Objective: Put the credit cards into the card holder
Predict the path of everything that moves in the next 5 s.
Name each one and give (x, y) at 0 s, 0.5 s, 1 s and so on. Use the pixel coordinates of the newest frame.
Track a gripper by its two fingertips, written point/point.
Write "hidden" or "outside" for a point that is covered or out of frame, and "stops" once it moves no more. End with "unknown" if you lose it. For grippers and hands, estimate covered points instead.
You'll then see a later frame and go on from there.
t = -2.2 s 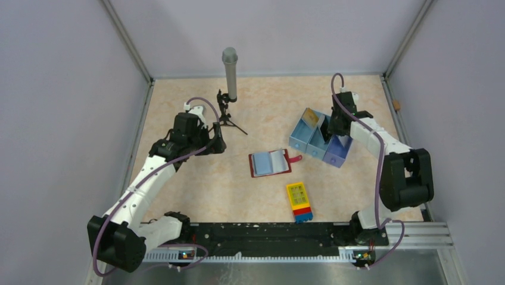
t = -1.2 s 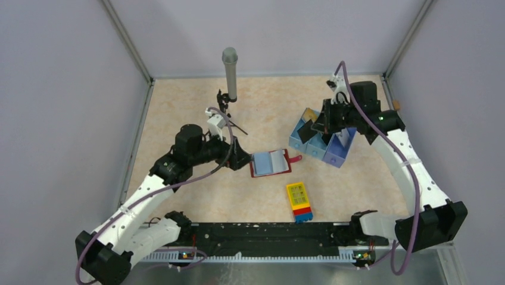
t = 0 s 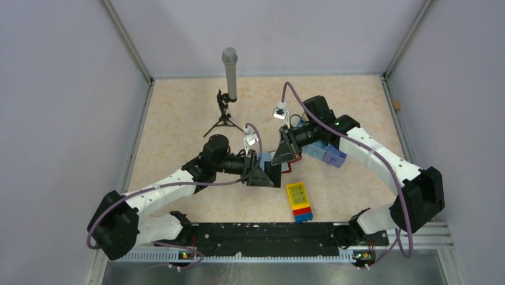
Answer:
black credit card: (272, 174) (271, 175) (266, 165) (267, 162) (272, 158) (277, 161) (277, 160) (277, 155) stops
robot's left gripper: (272, 182)/(274, 184) (275, 180)/(275, 180) (270, 170)/(270, 170) (269, 169)/(269, 169) (245, 169)/(259, 169) (235, 176)/(251, 170) (241, 171)/(254, 166) (245, 171)/(256, 167) (248, 169)/(257, 166) stops
robot's right gripper: (271, 164)/(271, 164) (267, 163)/(268, 162) (267, 161)/(269, 159) (265, 158)/(265, 158) (277, 149)/(277, 149) (278, 156)/(278, 156) (280, 152)/(280, 152) stops

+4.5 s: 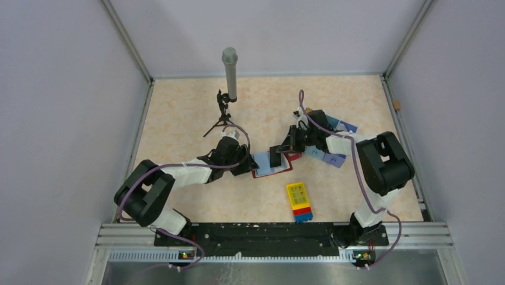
black credit card: (275, 157) (275, 156) (273, 160) (272, 163) (272, 164) (273, 164) (270, 164) (268, 165) stops
robot's right gripper: (277, 151)/(277, 151) (277, 151)/(277, 151) (275, 154)/(275, 154) (274, 158)/(274, 158) (275, 159)/(275, 159) (277, 160)/(277, 160) (275, 160)/(275, 160) (267, 160)/(267, 160) (267, 163)/(272, 163) (268, 159)/(275, 159) (270, 164)/(275, 165)

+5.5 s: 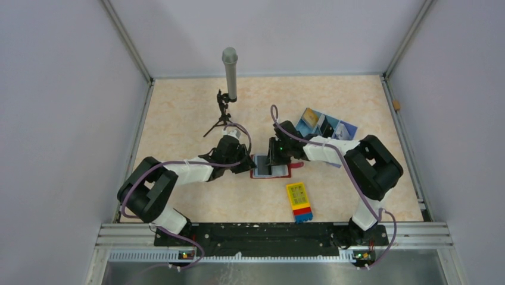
red card holder: (270, 166) (268, 166) (268, 167) (270, 166) (271, 165) (268, 166) (261, 168) (253, 172) stops
black credit card: (264, 165) (260, 166) (260, 166) (261, 165) (262, 165) (260, 166) (253, 168) (246, 173) (245, 178) stops
robot's left gripper: (252, 167)/(256, 166) (250, 169)/(255, 167) (249, 170)/(255, 167) (245, 170)/(254, 166) (251, 172)/(258, 168) (253, 171)/(259, 167) (243, 174)/(249, 170) (235, 168)/(241, 165) (221, 171)/(234, 163) (224, 177)/(235, 169) (224, 177)/(235, 170)
robot's right gripper: (266, 164)/(269, 164) (260, 163)/(264, 164) (258, 162)/(265, 162) (270, 149)/(282, 149) (276, 163)/(286, 163) (282, 168)/(282, 168) (270, 171)/(270, 171) (255, 178)/(255, 178) (258, 171)/(267, 170) (275, 160)/(284, 159) (275, 157)/(276, 157)

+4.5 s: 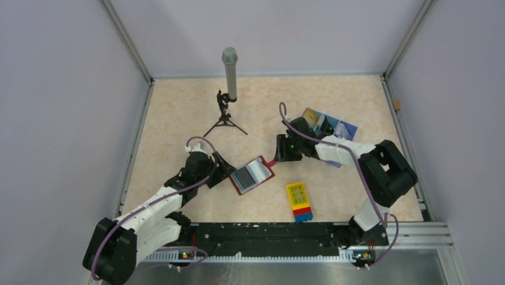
red card holder: (252, 175) (252, 175) (250, 177) (250, 182) (256, 181) (262, 179) stops
black credit card: (245, 178) (245, 178) (244, 179) (247, 181) (255, 180) (261, 178) hidden hidden hidden hidden hidden
robot's left gripper: (224, 177)/(235, 169) (224, 177)/(235, 170) (226, 177)/(237, 170) (233, 175)/(241, 169) (248, 174)/(255, 169) (237, 172)/(245, 166) (228, 175)/(236, 169) (224, 177)/(234, 170) (227, 173)/(240, 166) (238, 166)/(254, 161) (245, 167)/(257, 165)
robot's right gripper: (275, 160)/(283, 160) (275, 156)/(275, 156) (267, 159)/(267, 159) (243, 169)/(243, 169) (254, 164)/(254, 164) (252, 165)/(252, 165) (245, 176)/(245, 176) (239, 176)/(246, 174) (267, 156)/(276, 155) (270, 173)/(276, 173) (268, 177)/(273, 178)

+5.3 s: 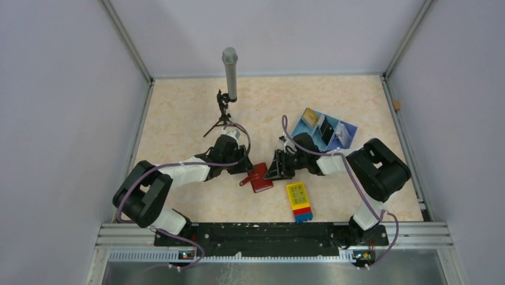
red card holder: (260, 178) (258, 179) (257, 168) (261, 152) (265, 147) hidden (259, 151) (250, 147) (252, 152) stops
robot's left gripper: (247, 169)/(254, 168) (248, 170)/(252, 170) (237, 165)/(253, 160) (246, 138)/(264, 130) (253, 142)/(267, 135) (268, 137)/(270, 136) (255, 143)/(255, 143) (241, 136)/(241, 136) (245, 142)/(245, 142) (247, 147)/(247, 147) (243, 143)/(250, 148)
robot's right gripper: (264, 178)/(269, 179) (260, 180)/(264, 181) (262, 169)/(262, 169) (263, 144)/(263, 144) (267, 148)/(268, 148) (274, 148)/(274, 148) (261, 152)/(275, 143) (267, 146)/(279, 139) (262, 163)/(267, 156) (255, 165)/(258, 160) (252, 164)/(252, 164)

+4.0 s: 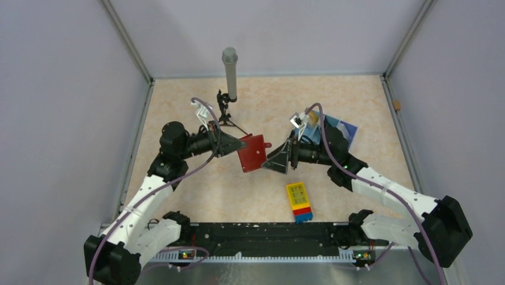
red card holder: (252, 153) (251, 153) (250, 153) (250, 153) (249, 154) (248, 159) (247, 164) (246, 169) (245, 174) (245, 179) (245, 180)
robot's left gripper: (245, 142)/(245, 142) (247, 147)/(247, 147) (244, 143)/(251, 149) (250, 150)/(250, 150) (249, 150)/(250, 151) (250, 151)/(250, 152) (250, 151)/(250, 151) (248, 163)/(248, 163) (245, 173)/(248, 171) (244, 177)/(248, 175) (246, 178)/(248, 177)
robot's right gripper: (262, 164)/(267, 156) (255, 165)/(257, 161) (252, 164)/(252, 164) (257, 161)/(262, 155) (269, 151)/(273, 148) (269, 150)/(270, 149) (269, 149)/(269, 149) (263, 165)/(263, 165) (255, 175)/(255, 175) (252, 179)/(252, 179) (250, 181)/(250, 181)

